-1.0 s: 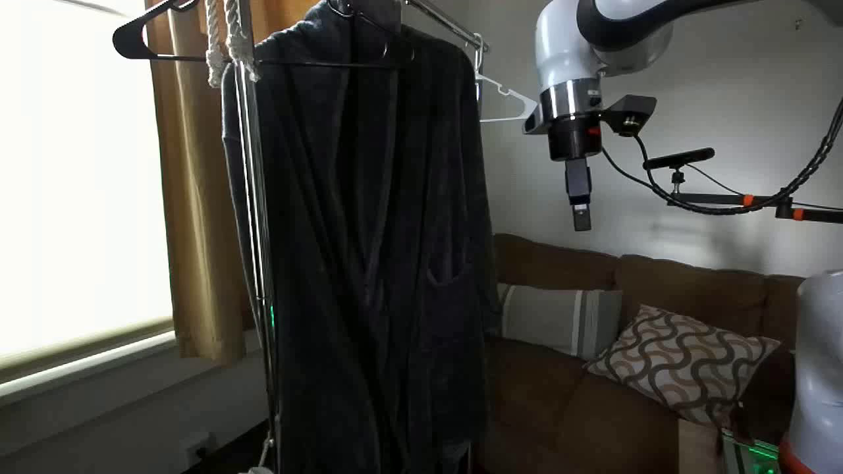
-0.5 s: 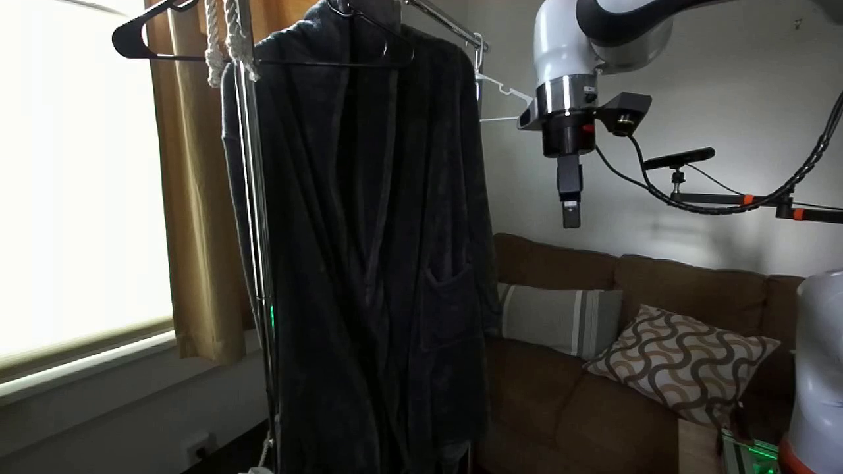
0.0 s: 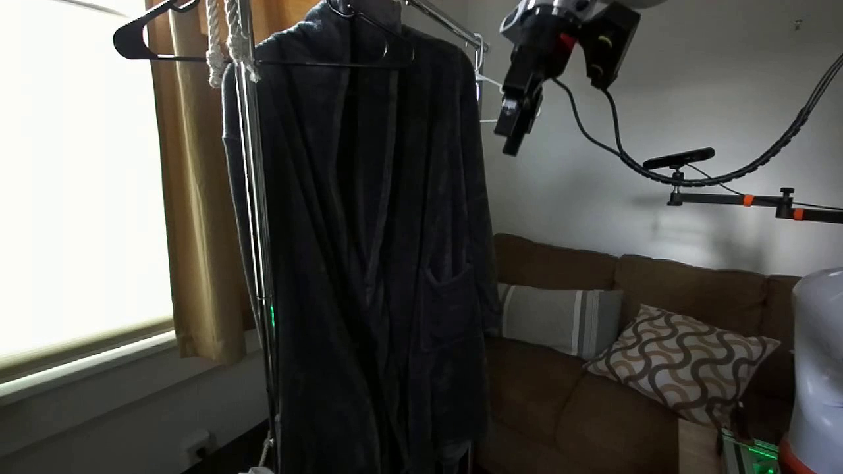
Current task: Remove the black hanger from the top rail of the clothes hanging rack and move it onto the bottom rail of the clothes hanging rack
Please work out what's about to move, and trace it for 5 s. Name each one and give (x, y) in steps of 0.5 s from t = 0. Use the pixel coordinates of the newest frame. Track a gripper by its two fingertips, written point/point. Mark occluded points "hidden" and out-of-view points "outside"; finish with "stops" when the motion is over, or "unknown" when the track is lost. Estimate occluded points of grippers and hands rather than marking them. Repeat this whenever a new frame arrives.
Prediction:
black plastic hanger: (263, 26) (263, 26) (262, 26) (262, 26) (272, 27) (307, 32) (341, 37) (393, 66) (473, 169) (536, 279) (566, 319)
gripper: (509, 156)/(503, 139) (454, 45)/(440, 6) (407, 46)/(394, 13) (401, 58)/(392, 38) (391, 57)/(389, 52) (391, 46)/(390, 44) (421, 38)/(420, 36) (495, 94)/(495, 93) (577, 180)/(578, 179) (628, 267)/(629, 267) (647, 291)/(647, 292)

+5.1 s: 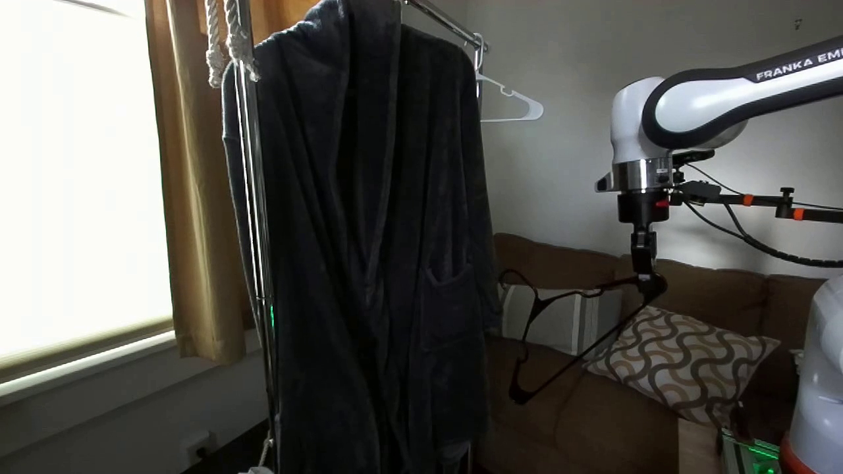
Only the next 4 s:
black plastic hanger: (574, 329) (557, 321) (543, 321) (528, 324) (519, 330) (501, 331) (494, 342) hidden hidden
gripper: (645, 292)/(645, 293) (615, 295)/(614, 296) (600, 295)/(599, 295) (578, 299)/(577, 299) (571, 304)/(569, 304) (542, 318)/(541, 318) (534, 329)/(532, 329) (526, 329)/(524, 330) (541, 330)/(530, 333)

